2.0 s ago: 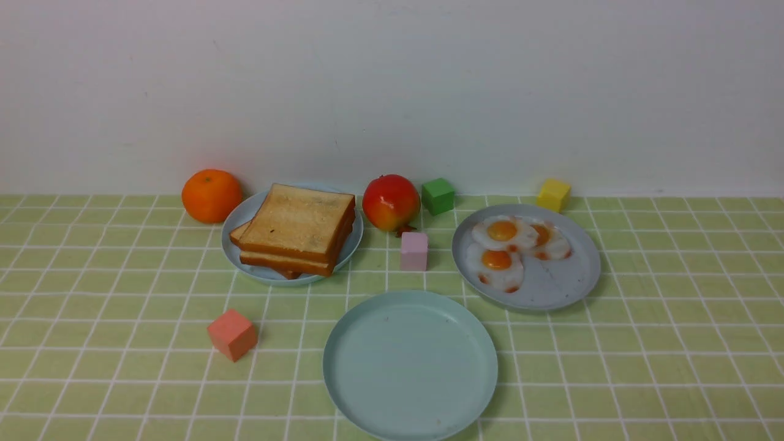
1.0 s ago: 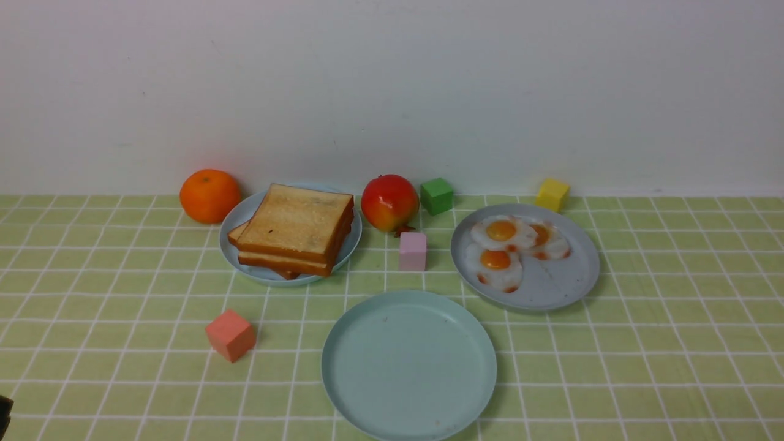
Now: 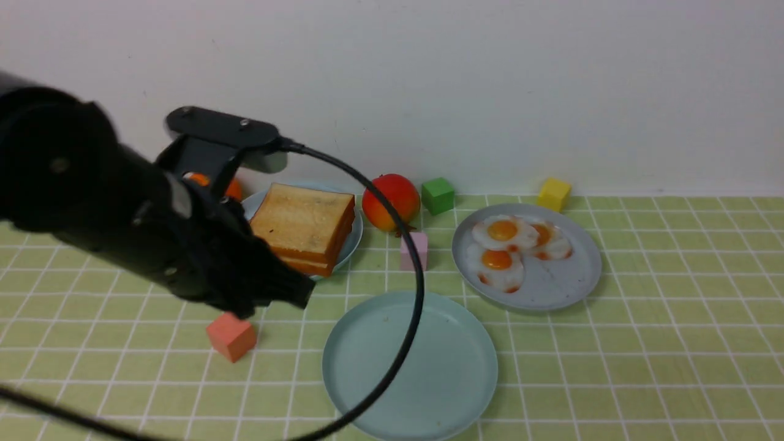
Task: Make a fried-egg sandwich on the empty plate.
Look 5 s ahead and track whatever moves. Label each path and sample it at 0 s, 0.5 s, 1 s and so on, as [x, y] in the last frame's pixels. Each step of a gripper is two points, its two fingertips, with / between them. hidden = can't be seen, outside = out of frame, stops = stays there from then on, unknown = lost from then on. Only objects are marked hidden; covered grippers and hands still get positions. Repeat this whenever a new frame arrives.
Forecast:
toasted bread slice: [298, 223] [298, 223] [298, 223] [330, 246] [362, 269] [394, 292] [413, 338] [412, 359] stops
robot's left gripper: [261, 297]/[261, 297] [327, 227]/[341, 232] [313, 230]/[344, 241] [321, 239]/[333, 243] [321, 208]/[329, 210] [403, 292]/[409, 296] [425, 354]/[429, 360] [414, 359]/[433, 381] [429, 268]/[445, 279] [208, 335]/[208, 335] [214, 342]/[214, 342]
robot's right gripper: outside outside outside outside outside outside outside outside outside [609, 275]/[624, 272] [546, 234]/[572, 246]

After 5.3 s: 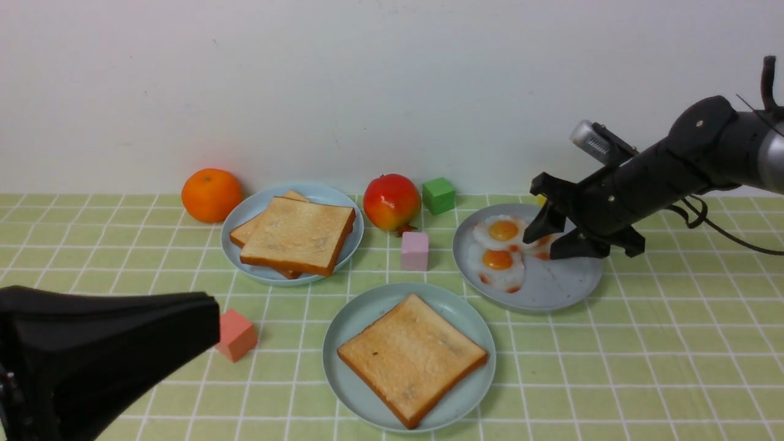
fried egg: [505, 233] [504, 232] [503, 232] [501, 232] [495, 228] [513, 203] [466, 270] [419, 336] [409, 349] stops
robot's left gripper: [213, 318]/[213, 318] [213, 313]/[213, 313] [213, 313]/[213, 313] [213, 314]/[213, 314] [213, 317]/[214, 317] [213, 320]/[214, 321] [207, 347]/[208, 348] [205, 359]/[207, 361] [245, 412]/[248, 414] [359, 345]/[359, 345] [328, 229]/[339, 231]
robot's right gripper: [527, 236]/[551, 251] [517, 238]/[540, 253] [518, 228]/[541, 243] [516, 231]/[537, 246] [524, 236]/[529, 240] [550, 203]/[555, 206] [457, 326]/[463, 328] [438, 345]/[449, 350] [540, 306]/[572, 311] [738, 317]/[739, 317] outside

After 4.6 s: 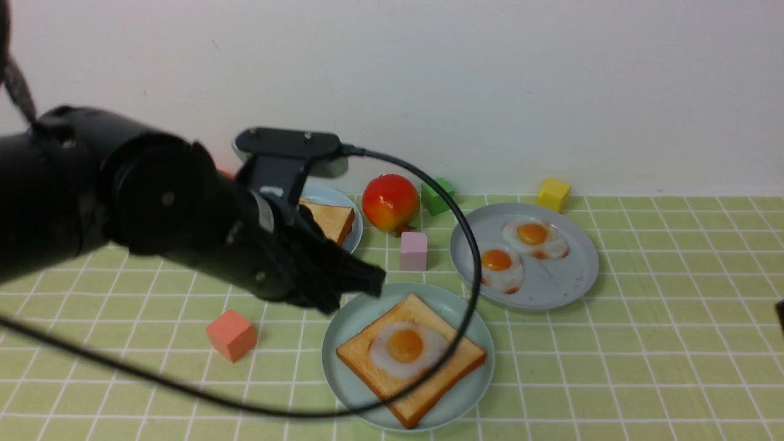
toasted bread slice: [298, 235] [297, 235] [297, 235] [308, 246] [366, 297] [408, 341] [409, 345] stops
robot's left gripper: [340, 301]/[340, 301] [320, 229]/[340, 233] [314, 238]/[346, 249] [330, 239]/[330, 239] [376, 211]/[376, 211] [436, 359]/[436, 360] [435, 360]/[435, 361] [434, 354]/[441, 362] [428, 355]/[450, 378] [369, 225]/[369, 225] [179, 427]/[179, 427]
robot's right gripper: [774, 317]/[776, 316] outside outside outside outside outside outside outside outside outside outside

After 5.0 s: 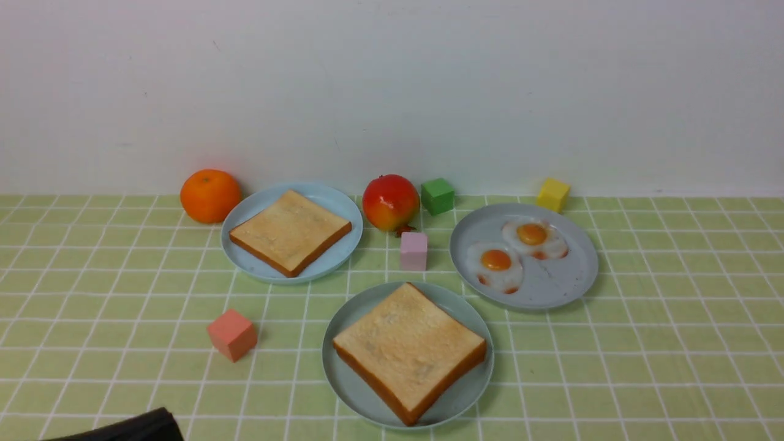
robot's left gripper: [179, 427]/[179, 427] outside outside outside outside outside outside outside stops

